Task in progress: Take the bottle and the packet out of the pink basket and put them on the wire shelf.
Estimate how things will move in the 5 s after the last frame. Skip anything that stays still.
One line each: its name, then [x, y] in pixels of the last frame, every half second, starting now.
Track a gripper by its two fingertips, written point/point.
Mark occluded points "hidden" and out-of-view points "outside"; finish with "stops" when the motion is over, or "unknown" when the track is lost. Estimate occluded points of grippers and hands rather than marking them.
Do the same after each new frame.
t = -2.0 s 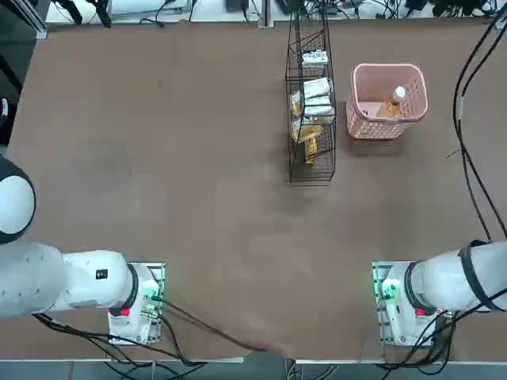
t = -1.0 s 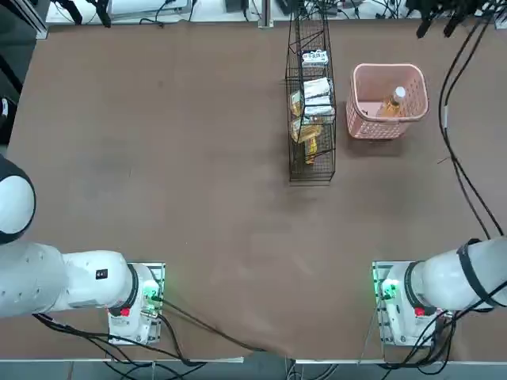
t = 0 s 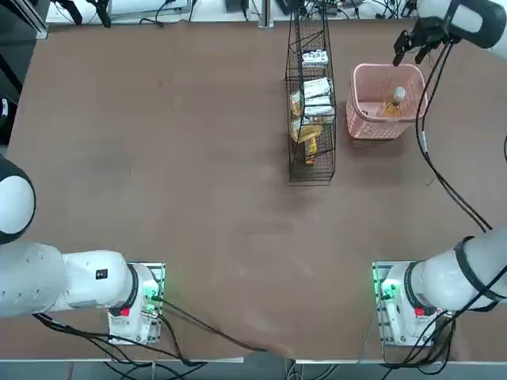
right gripper: [395, 65]/[417, 63] [391, 79]/[412, 74] [389, 87]/[410, 83] [388, 90]/[408, 86] [388, 93]/[408, 90] [388, 97]/[407, 95] [387, 100]/[406, 98] [387, 101]/[405, 100] [387, 103]/[404, 101] [388, 103]/[402, 101] [393, 93]/[406, 91]

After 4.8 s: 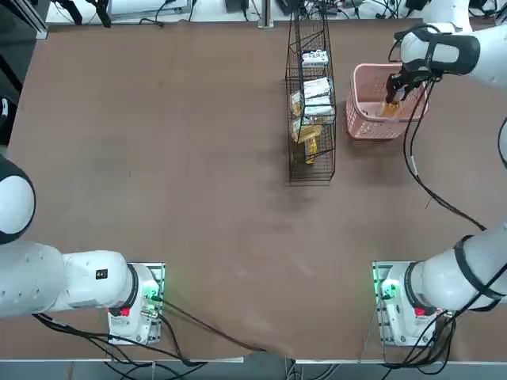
bottle of yellow drink with white cap: [390, 108] [397, 92] [409, 67] [409, 46] [396, 34] [376, 31] [358, 30] [347, 36] [335, 44] [325, 55] [320, 62]
right gripper: [389, 102]/[402, 101] [397, 84]/[411, 82] [410, 57]/[426, 55] [411, 35]/[428, 34] [402, 22]/[417, 22] [385, 17]/[398, 20] [368, 16]/[380, 21] [358, 23]/[367, 29] [347, 30]/[354, 38] [337, 40]/[344, 49] [331, 46]/[338, 55]

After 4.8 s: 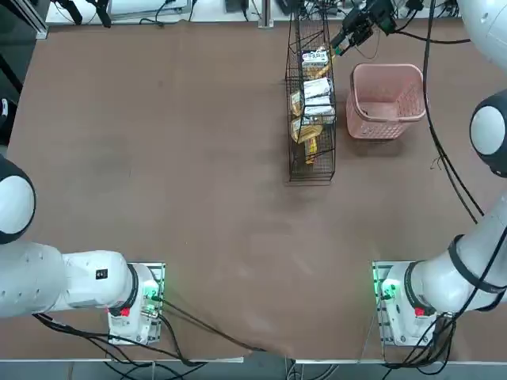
bottle of yellow drink with white cap: [321, 61] [319, 62] [317, 64] [314, 65] [312, 66] [310, 66] [308, 67] stops
right gripper: [333, 46]/[340, 55] [330, 47]/[337, 56] [327, 48]/[334, 57] [324, 48]/[332, 58] [321, 48]/[329, 58] [318, 48]/[328, 59] [315, 47]/[327, 58] [315, 43]/[328, 57] [324, 42]/[336, 56] [344, 46]/[357, 58] [364, 51]/[379, 59]

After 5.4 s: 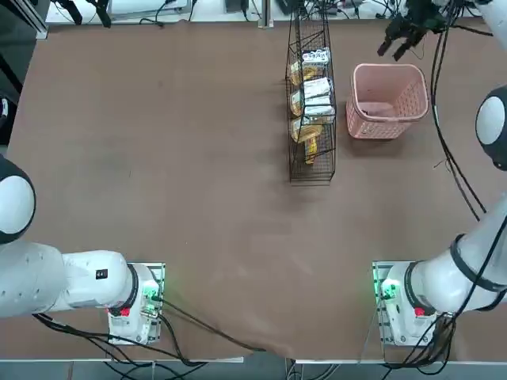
right gripper: [379, 55]/[395, 59] [373, 69]/[390, 73] [367, 83]/[385, 86] [361, 97]/[379, 100] [362, 103]/[378, 106] [362, 108]/[376, 113] [362, 110]/[375, 117] [362, 112]/[374, 119] stops

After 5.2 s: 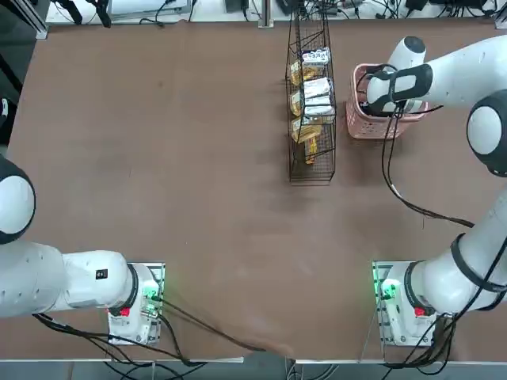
small white printed packet: hidden hidden [372, 112] [377, 103] [385, 82] [392, 49] [376, 26] [362, 15] [346, 9] [331, 6] [323, 9]
right gripper: [364, 116]/[370, 120] [364, 113]/[371, 117] [365, 110]/[373, 113] [368, 102]/[380, 102] [376, 82]/[389, 82] [383, 50]/[397, 48] [366, 27]/[381, 24] [350, 18]/[365, 13] [340, 16]/[349, 8] [333, 18]/[335, 6] [326, 23]/[327, 9]

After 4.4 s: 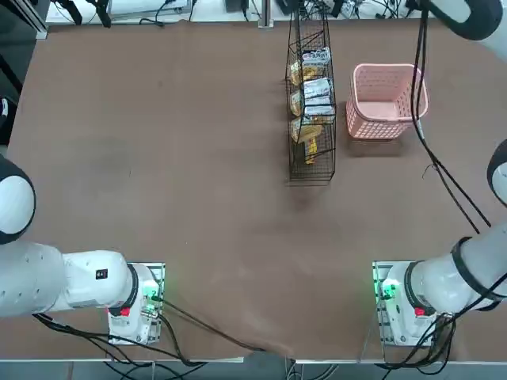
small white printed packet: [333, 5] [325, 8] [318, 12] [311, 15] [308, 19] [307, 23] [307, 26] [307, 28] [309, 29] stops
right gripper: [334, 17]/[337, 6] [328, 21]/[329, 8] [322, 26]/[320, 11] [318, 30]/[314, 13] [314, 33]/[311, 17] [312, 36]/[309, 19] [312, 39]/[307, 21] [312, 40]/[306, 21] [313, 38]/[304, 16] [314, 34]/[307, 9] [336, 13]/[330, 0]

